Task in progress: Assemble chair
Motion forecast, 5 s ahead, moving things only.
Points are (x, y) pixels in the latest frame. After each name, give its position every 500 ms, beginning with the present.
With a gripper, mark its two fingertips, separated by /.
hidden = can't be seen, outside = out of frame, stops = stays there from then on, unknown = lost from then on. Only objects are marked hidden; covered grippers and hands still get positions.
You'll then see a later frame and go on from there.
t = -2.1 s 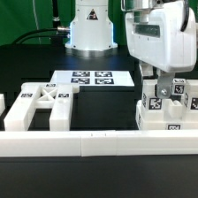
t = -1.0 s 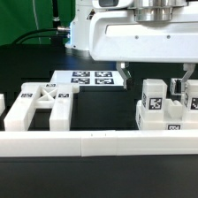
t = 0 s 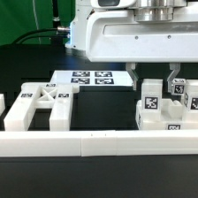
white chair seat: (170, 117) (170, 116) (170, 116) (166, 117) (165, 118) (165, 118) (166, 118) (166, 117) (162, 117) stops
white chair leg: (152, 100) (152, 100) (152, 100) (147, 101) (146, 101) (146, 101) (147, 101) (146, 101) (141, 100) (143, 100) (143, 101)
white chair leg: (194, 101) (194, 98) (194, 97) (191, 103) (189, 104) (190, 104) (190, 103) (190, 103) (185, 103) stops
gripper: (142, 90)/(161, 90) (143, 88)/(158, 91) (147, 87)/(155, 91) (150, 86)/(152, 91) (143, 77)/(164, 84) (136, 78)/(169, 82) (139, 78)/(181, 78) (139, 78)/(181, 78) (132, 78)/(173, 77) (126, 81)/(167, 80) (122, 92)/(161, 94)

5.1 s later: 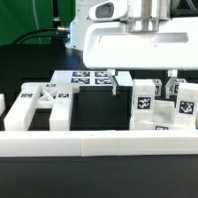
white chair seat: (163, 118) (163, 118) (162, 117) (160, 115) (163, 117) (164, 118) (164, 118) (164, 118) (164, 117) (163, 113) (153, 83)
white chair leg: (143, 101) (143, 101) (143, 101) (143, 102) (145, 101) (145, 101) (146, 101) (146, 101) (145, 100) (144, 94) (132, 62)
white chair leg: (186, 104) (186, 104) (186, 104) (185, 100) (188, 103) (189, 104) (189, 104) (189, 104) (189, 103) (187, 99) (181, 64)
gripper: (121, 96)/(160, 98) (118, 113)/(155, 117) (119, 117)/(150, 120) (125, 116)/(142, 118) (133, 92)/(135, 93) (130, 82)/(130, 82) (123, 100)/(155, 102) (119, 115)/(155, 119) (123, 116)/(145, 119) (134, 110)/(136, 111) (121, 81)/(123, 81)

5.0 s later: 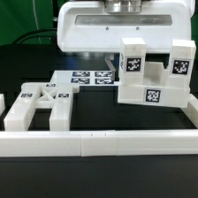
white chair seat: (153, 83) (153, 85) (148, 86) (141, 88) (138, 92) (139, 90) stops
white chair leg: (132, 62) (133, 74) (132, 86) (126, 101) (113, 109) (112, 107) stops
white chair leg: (181, 64) (179, 75) (176, 85) (167, 98) (147, 114) (140, 116) stops
gripper: (121, 81)/(123, 81) (122, 81)/(124, 81) (118, 83)/(120, 82) (110, 82)/(112, 81) (106, 88)/(108, 88) (86, 90)/(115, 89) (63, 85)/(102, 84) (55, 91)/(94, 89) (49, 102)/(89, 102) (45, 110)/(83, 110) (35, 121)/(73, 120)

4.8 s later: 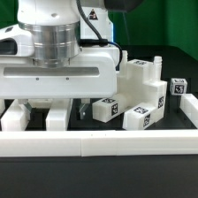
white chair backrest: (41, 105) (41, 106) (41, 106) (32, 66) (40, 32) (72, 31) (104, 31) (136, 30) (141, 34) (145, 38) (147, 42)
gripper: (36, 118)/(74, 117) (39, 122)/(71, 122) (49, 122)/(66, 122) (43, 84)/(60, 83) (51, 41)/(70, 41) (56, 44)/(73, 45) (110, 37)/(123, 39) (123, 39)/(137, 42) (132, 42)/(147, 44) (141, 48)/(157, 51) (140, 51)/(156, 54)

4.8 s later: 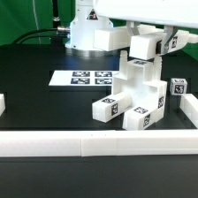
white chair seat: (139, 90) (139, 90) (139, 90) (139, 90) (139, 90) (139, 90) (140, 90) (138, 89) (136, 89) (133, 89) (133, 86)
white chair leg: (112, 107) (112, 107) (112, 107) (112, 107) (112, 107) (112, 107) (112, 106) (111, 106) (108, 105) (105, 106) (104, 102)
white chair leg: (140, 116) (140, 116) (140, 116) (140, 116) (140, 116) (140, 116) (140, 116) (138, 115) (136, 115) (134, 116) (134, 111)
white chair backrest: (146, 41) (148, 45) (149, 46) (149, 46) (146, 46) (145, 47) (145, 49) (142, 59) (139, 67) (137, 70) (139, 68)
gripper: (141, 49)/(157, 51) (143, 54)/(159, 56) (145, 54)/(162, 57) (144, 56)/(160, 57) (144, 56)/(159, 57) (140, 56)/(155, 58) (140, 59)/(155, 60) (138, 68)/(153, 71) (135, 79)/(150, 82) (131, 81)/(147, 84) (119, 73)/(152, 79)

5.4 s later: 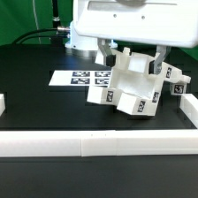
white chair seat: (136, 83) (136, 83) (136, 83) (136, 83) (136, 84) (133, 86) (130, 88) stops
white chair leg: (105, 96) (105, 96) (105, 96) (105, 96) (105, 97) (104, 100) (103, 104) stops
white chair leg: (135, 105) (135, 105) (135, 105) (135, 105) (134, 106) (132, 110) (131, 114) (130, 116) stops
white chair backrest: (143, 66) (143, 66) (143, 66) (143, 66) (142, 66) (140, 67) (137, 68) stops
gripper: (113, 65)/(150, 70) (114, 61)/(152, 67) (115, 45)/(156, 46) (119, 40)/(160, 40) (108, 46)/(145, 46) (105, 50)/(141, 51) (95, 58)/(131, 60) (93, 46)/(130, 45) (97, 36)/(134, 34) (99, 42)/(125, 37) (97, 45)/(119, 40)

